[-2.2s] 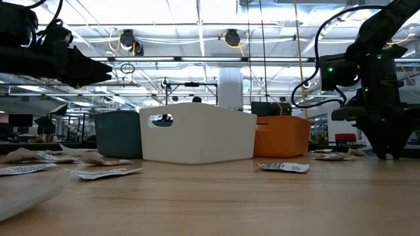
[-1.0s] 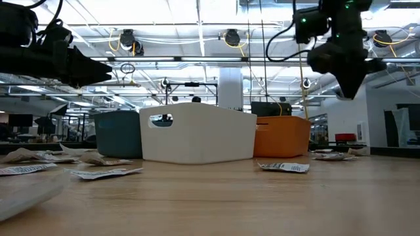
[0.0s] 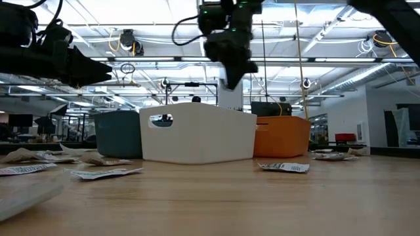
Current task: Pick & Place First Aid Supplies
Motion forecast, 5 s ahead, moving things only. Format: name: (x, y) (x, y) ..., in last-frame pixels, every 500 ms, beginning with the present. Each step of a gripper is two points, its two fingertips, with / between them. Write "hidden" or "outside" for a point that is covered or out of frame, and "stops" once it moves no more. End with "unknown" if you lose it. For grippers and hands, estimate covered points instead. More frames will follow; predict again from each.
robot's right gripper: (232, 90)/(232, 90) (183, 104)/(183, 104) (169, 112)/(170, 112) (165, 111)/(172, 113) (196, 104)/(203, 107) (223, 99)/(229, 102) (263, 102)/(270, 105) (294, 97)/(303, 98) (326, 117)/(337, 119) (341, 139)/(348, 138) (347, 154)/(352, 149)

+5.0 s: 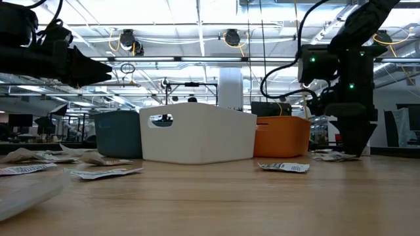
flat white sachet: (344, 157) (346, 157) (348, 145) (302, 130) (256, 116) hidden hidden hidden hidden hidden hidden
robot's right gripper: (347, 154)/(352, 149) (353, 153)/(354, 153) (352, 134)/(352, 134) (344, 103)/(344, 103) (274, 100)/(274, 100) (221, 107)/(221, 107) (184, 113)/(184, 113) (174, 121)/(176, 121) (188, 116)/(197, 117) (219, 109)/(227, 109) (228, 101)/(236, 102)

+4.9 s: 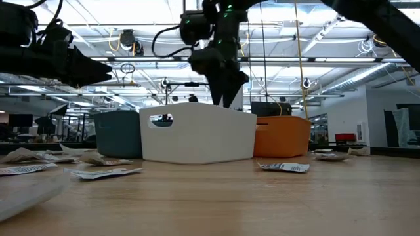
small white sachet: (331, 155) (331, 155) (331, 155) (331, 155) (333, 155) (335, 154) (335, 144) (326, 111) (291, 94) (235, 87) hidden
robot's right gripper: (225, 105)/(232, 106) (265, 99)/(275, 99) (306, 101)/(319, 100) (319, 119)/(332, 117) (327, 141)/(338, 137) (330, 150)/(340, 148) (333, 140)/(334, 140) (330, 100)/(330, 100) (301, 84)/(301, 84) (238, 88)/(238, 88) (183, 107)/(183, 107)

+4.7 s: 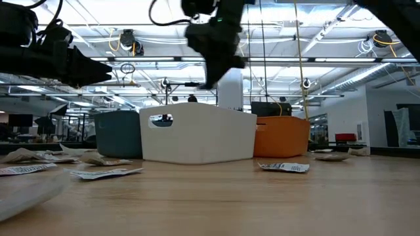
crumpled paper sachet: (358, 151) (358, 151) (358, 151) (358, 151) (358, 151) (358, 151) (358, 151) (359, 152) (360, 152) (356, 151) (354, 141)
robot's right gripper: (211, 89)/(211, 89) (173, 120)/(173, 120) (160, 117)/(163, 118) (158, 102)/(170, 106) (208, 90)/(219, 93) (241, 90)/(251, 91) (294, 100)/(305, 99) (338, 115)/(354, 111) (347, 139)/(365, 136) (356, 143)/(363, 142) (356, 133)/(356, 133)

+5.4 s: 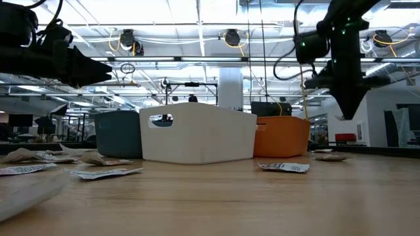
crumpled paper sachet: (343, 118) (326, 106) (262, 99) (215, 96) hidden hidden hidden hidden hidden hidden hidden
robot's right gripper: (348, 110)/(348, 110) (328, 100)/(328, 100) (267, 97)/(267, 97) (210, 99)/(210, 99) (186, 120)/(186, 120) (176, 121)/(176, 121) (162, 115)/(170, 117) (185, 95)/(195, 99) (233, 91)/(242, 94) (256, 99)/(267, 96) (281, 95)/(294, 92)

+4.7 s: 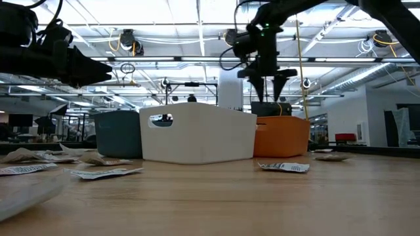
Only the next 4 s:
thin white packet: (323, 151) (323, 151) (323, 151) (324, 151) (325, 151) (321, 146) (315, 130) (306, 117) (289, 108)
robot's right gripper: (266, 97)/(278, 95) (296, 97)/(311, 94) (307, 126)/(322, 124) (313, 135)/(328, 133) (316, 141)/(329, 141) (321, 141)/(321, 141) (312, 120)/(312, 120) (310, 105)/(310, 105) (287, 98)/(287, 98)

